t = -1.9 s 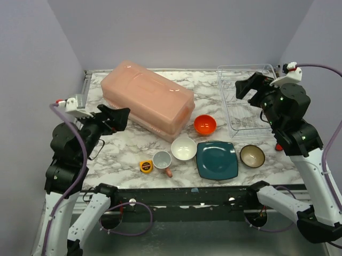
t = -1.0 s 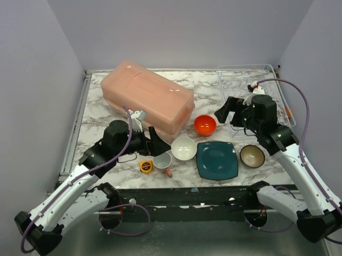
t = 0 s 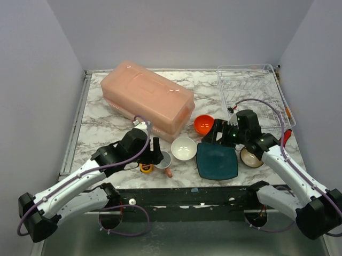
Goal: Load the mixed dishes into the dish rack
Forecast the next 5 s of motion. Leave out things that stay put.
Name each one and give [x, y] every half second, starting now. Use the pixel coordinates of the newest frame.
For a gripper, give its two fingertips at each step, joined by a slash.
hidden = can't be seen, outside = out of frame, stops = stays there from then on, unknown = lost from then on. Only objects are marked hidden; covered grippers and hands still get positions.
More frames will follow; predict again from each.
pink mug: [163, 162] [161, 163] [159, 157] [166, 113] [179, 117] [189, 117] [221, 111] [246, 106] hidden [268, 106] [267, 103]
robot's left gripper: [149, 155]/[163, 157] [152, 162]/[155, 163] [153, 155]/[154, 156] [156, 109]/[157, 110] [174, 111]/[174, 112] [178, 111]/[179, 111] [149, 99]/[166, 105] [130, 83]/[152, 87] [134, 92]/[155, 100] [133, 92]/[155, 101] [131, 90]/[152, 99]
robot's right gripper: [203, 140]/[216, 142] [194, 146]/[206, 148] [189, 151]/[201, 152] [186, 145]/[192, 146] [187, 132]/[183, 131] [177, 131]/[177, 131] [209, 122]/[211, 123] [242, 116]/[244, 117] [256, 102]/[258, 104] [261, 110]/[263, 112] [260, 106]/[261, 107]

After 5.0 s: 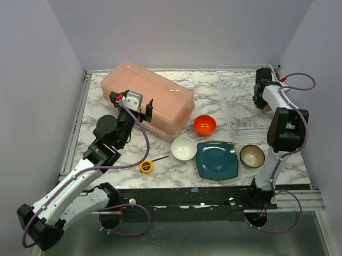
robot's right gripper: [260, 106]/[261, 107] [261, 105]/[262, 107] [260, 106]/[261, 108] [259, 109]/[260, 111] [262, 107]/[263, 109] [262, 102]/[263, 103] [258, 97]/[264, 106] [258, 94]/[266, 104] [254, 87]/[262, 98] [257, 92]/[269, 106] [262, 135]/[271, 153]

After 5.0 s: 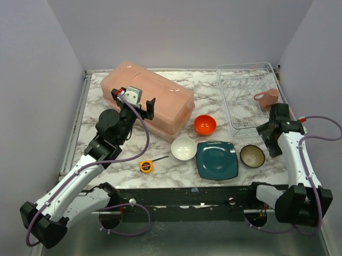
dark bowl with beige interior: [252, 156] [251, 155] [251, 149] [249, 131] [216, 128] [192, 125] [188, 124] [185, 124] [180, 130] [179, 136] [180, 139]
robot's left gripper: [134, 90]/[155, 98] [136, 91]/[157, 99] [137, 92]/[157, 100] [142, 93]/[161, 102] [162, 97]/[178, 108] [171, 107]/[184, 117] [173, 113]/[182, 120] [177, 115]/[180, 117] [175, 121]/[176, 121] [180, 124]/[181, 125] [183, 127]/[183, 128]
robot's right gripper: [262, 136]/[271, 153] [254, 159]/[259, 169] [254, 160]/[254, 160] [252, 142]/[252, 143] [228, 124]/[228, 124] [196, 132]/[196, 132] [197, 126]/[197, 126] [194, 127]/[194, 127] [182, 126]/[201, 126] [184, 140]/[197, 136] [182, 148]/[190, 141]

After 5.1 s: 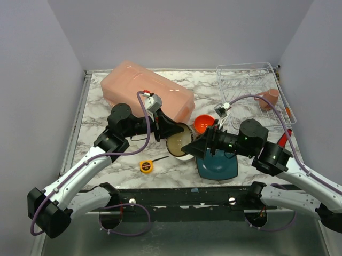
dark bowl with beige interior: [180, 140] [178, 138] [178, 135] [183, 134] [216, 110] [231, 95] hidden [262, 112] [265, 116] [267, 117] hidden
robot's left gripper: [183, 127]/[183, 128] [181, 126]/[182, 127] [178, 118]/[182, 124] [173, 114]/[181, 123] [171, 112]/[180, 122] [174, 114]/[182, 123] [174, 114]/[182, 124] [175, 114]/[182, 124] [176, 116]/[184, 125] stops
robot's right gripper: [182, 148]/[190, 141] [182, 146]/[187, 142] [183, 140]/[189, 139] [186, 137]/[194, 139] [213, 114]/[226, 117] [228, 97]/[244, 101] [242, 102]/[255, 104] [258, 109]/[270, 111] [262, 115]/[273, 116] [263, 119]/[274, 120] [265, 119]/[276, 120]

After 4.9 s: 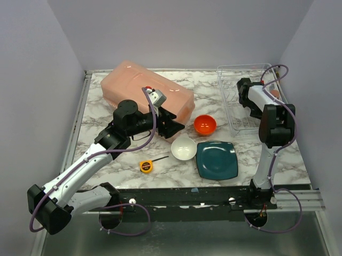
white bowl: [184, 148] [184, 148] [184, 148] [184, 148] [184, 148] [184, 148] [184, 148] [184, 148] [182, 149] [179, 152] [178, 138]
robot's left gripper: [177, 117]/[185, 126] [177, 117]/[185, 126] [178, 117]/[185, 126] [178, 117]/[185, 126] [176, 117]/[184, 127] [168, 119]/[177, 121] [168, 146]/[176, 142] [170, 155]/[177, 151] [175, 156]/[176, 155] [171, 156]/[172, 156] [174, 140]/[175, 140]
robot's right gripper: [265, 119]/[276, 120] [264, 120]/[276, 121] [262, 121]/[278, 122] [251, 110]/[270, 114] [213, 115]/[227, 120] [211, 115]/[223, 116] [210, 118]/[221, 119] [211, 120]/[223, 120] [211, 122]/[223, 122] [210, 123]/[222, 125] [202, 132]/[206, 132]

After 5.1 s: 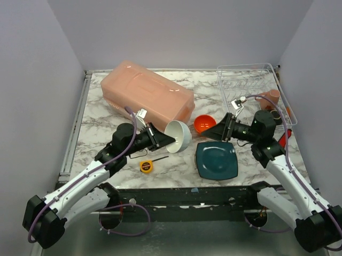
white bowl: [178, 137] [178, 137] [175, 137] [173, 139] [174, 138] [192, 126] [225, 103] [246, 103] [247, 110] [249, 116] [252, 119]
robot's left gripper: [175, 140]/[175, 139] [175, 141]/[176, 141] [174, 141]/[174, 141] [170, 143]/[170, 143] [165, 144]/[170, 139] [147, 119]/[161, 121] [147, 102]/[164, 109] [143, 107]/[160, 114] stops
robot's right gripper: [201, 133]/[205, 133] [185, 147]/[187, 144] [175, 140]/[183, 139] [173, 141]/[180, 141] [174, 141]/[181, 142] [188, 133]/[197, 135] [220, 105]/[235, 110] [243, 97]/[259, 103] [241, 105]/[256, 108] [241, 112]/[255, 113] [246, 115]/[259, 115]

